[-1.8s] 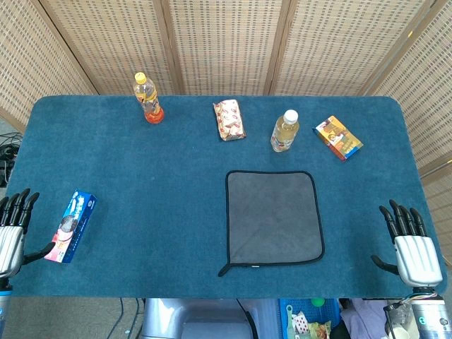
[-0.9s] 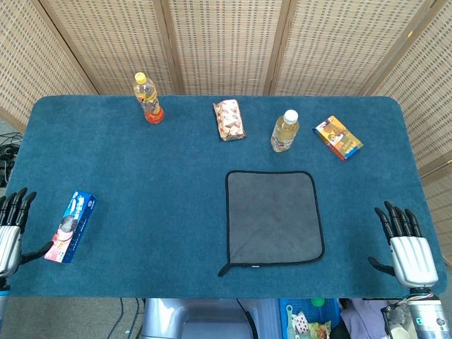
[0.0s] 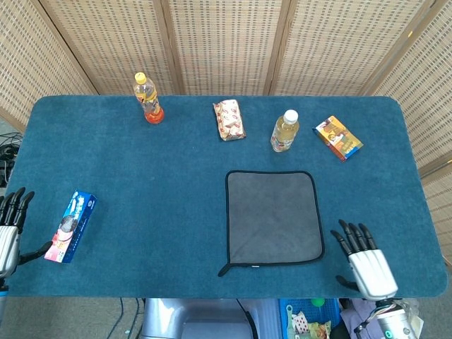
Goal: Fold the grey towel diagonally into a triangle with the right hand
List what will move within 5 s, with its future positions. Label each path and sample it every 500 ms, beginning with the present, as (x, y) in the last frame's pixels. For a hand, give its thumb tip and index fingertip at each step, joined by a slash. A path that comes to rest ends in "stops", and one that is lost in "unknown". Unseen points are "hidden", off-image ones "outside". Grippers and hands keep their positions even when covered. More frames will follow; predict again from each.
right robot hand: (336, 277)/(331, 231) (321, 277)/(314, 235) (316, 270)/(309, 230) (315, 266)/(309, 227) (312, 261)/(307, 224) (313, 253)/(310, 233) (314, 246)/(314, 241) (314, 245)/(313, 240) (310, 240)/(309, 235) (300, 227)/(298, 222) (287, 211)/(284, 205)

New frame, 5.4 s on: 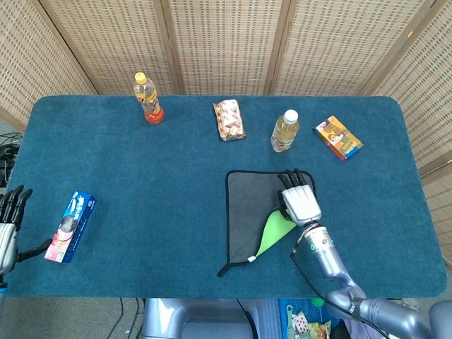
grey towel with green underside: (266, 211) (263, 209) (261, 207) (260, 206) (258, 205) stops
right robot hand: (280, 200)/(278, 194) (269, 193)/(267, 187) (260, 187)/(258, 181) (252, 183)/(250, 176) (250, 181)/(247, 175) (247, 180)/(245, 174) (246, 179)/(243, 173) (244, 178)/(242, 172) (243, 177)/(241, 172) (242, 178)/(239, 171) (242, 181)/(236, 163)

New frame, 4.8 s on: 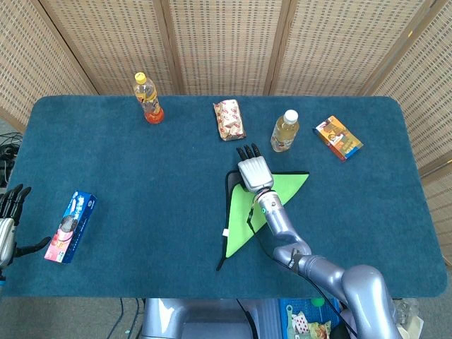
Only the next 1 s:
right robot hand: (242, 178)/(239, 170) (244, 186)/(232, 151) (257, 185)/(246, 147)

